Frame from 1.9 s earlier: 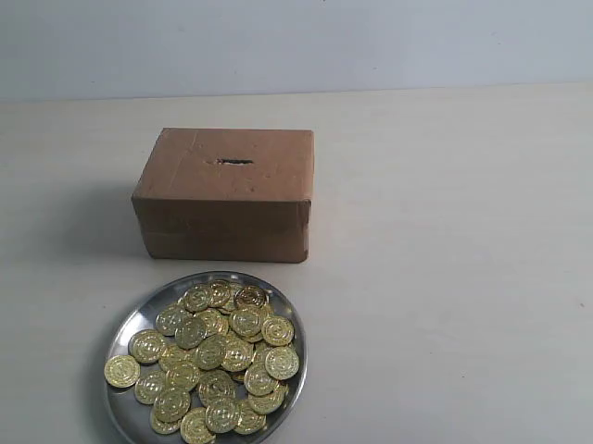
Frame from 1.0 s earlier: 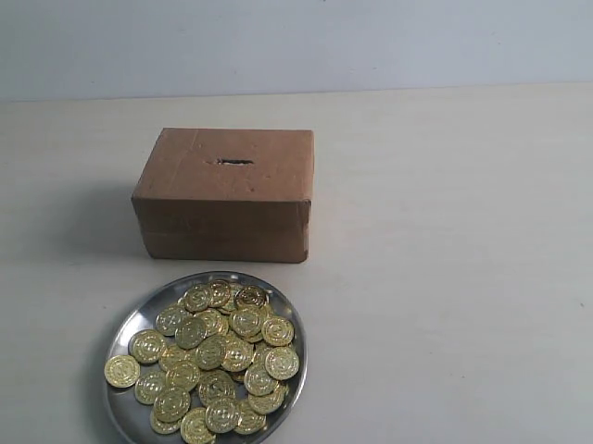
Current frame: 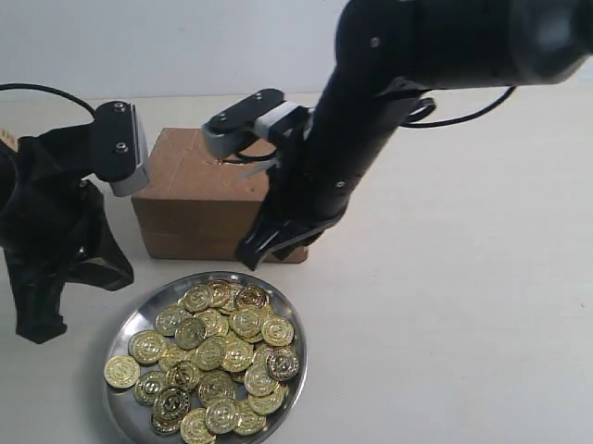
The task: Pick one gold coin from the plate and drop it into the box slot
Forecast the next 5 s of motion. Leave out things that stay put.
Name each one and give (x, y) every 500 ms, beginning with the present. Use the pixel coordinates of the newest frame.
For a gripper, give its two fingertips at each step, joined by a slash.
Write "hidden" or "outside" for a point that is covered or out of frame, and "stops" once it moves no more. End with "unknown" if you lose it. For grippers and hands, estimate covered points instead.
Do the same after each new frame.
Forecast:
gold coin: (246, 321) (246, 321) (246, 321) (245, 323) (245, 325) (245, 327) (247, 327) (249, 327) (264, 342) stops
robot's left gripper: (127, 280)/(127, 281) (68, 278)/(69, 279) (73, 269)/(73, 270) (74, 265)/(74, 266) (75, 263)/(75, 263) stops
robot's right gripper: (275, 253)/(275, 253) (221, 299)/(237, 280) (219, 332)/(250, 302) (227, 333)/(259, 305) (227, 334)/(260, 307) (225, 340)/(257, 312) (226, 340)/(257, 311) (233, 332)/(254, 313) (239, 334)/(259, 315) (246, 342)/(273, 313) (243, 349)/(276, 315)

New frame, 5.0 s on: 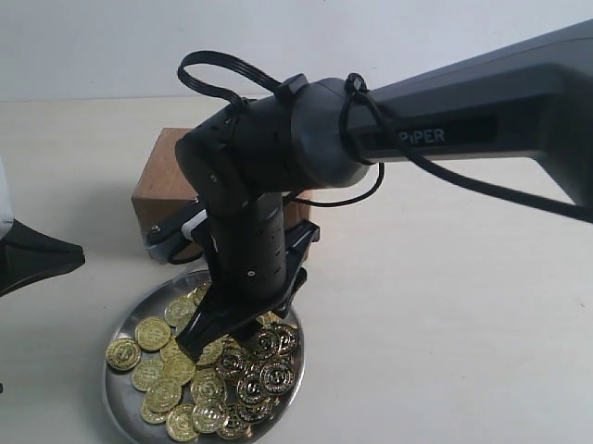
robot's left gripper: (76, 258)/(77, 259) (76, 258)/(77, 259) (76, 258)/(77, 259) (76, 258)/(77, 259) (77, 258)/(77, 259) (77, 258)/(77, 259) (77, 258)/(77, 259) (64, 306)/(60, 348) (70, 339)/(67, 423) (124, 347)/(116, 425) (154, 364)/(146, 414)
robot's right gripper: (243, 349)/(276, 315) (242, 353)/(270, 314) (252, 365)/(279, 325) (247, 368)/(276, 328) (236, 363)/(266, 324) (238, 359)/(262, 326) (231, 344)/(256, 311) (219, 350)/(238, 308) (127, 421)/(147, 364) (118, 428)/(138, 370) (127, 435)/(146, 377)

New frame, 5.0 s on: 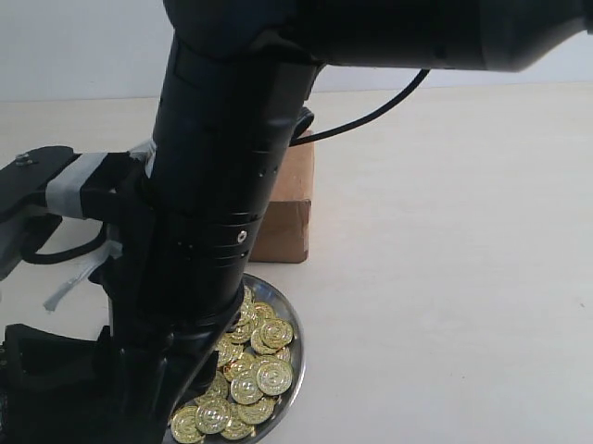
gold coin: hidden hidden hidden (147, 336) (183, 255) (219, 173) (231, 150) (232, 154) (233, 154) hidden hidden
robot's left gripper: (156, 365)/(148, 412) (155, 390)/(154, 395) (154, 395)/(153, 398) (118, 285)/(118, 288) (169, 146)/(169, 149) (220, 132)/(220, 134) (225, 150)/(225, 152) (225, 152)/(225, 153) (226, 153)/(225, 155) (227, 143)/(225, 159) (209, 68)/(209, 69)
robot's right gripper: (127, 435)/(146, 377) (129, 435)/(147, 377) (138, 417)/(167, 326) (348, 50)/(349, 50) (377, 246)/(378, 245) (444, 334)/(445, 333) (447, 331)/(447, 331) (447, 331)/(447, 331) (447, 331)/(447, 331) (447, 331)/(447, 331) (454, 147)/(455, 147)

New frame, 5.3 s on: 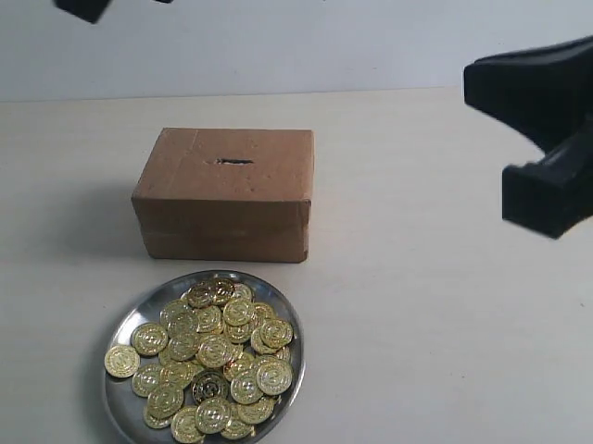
robot's right gripper: (467, 83)/(467, 83) (444, 200)/(445, 200) (505, 224)/(506, 223) (542, 244)/(542, 244) (552, 298)/(553, 298) (508, 338)/(508, 338) outside outside outside outside outside

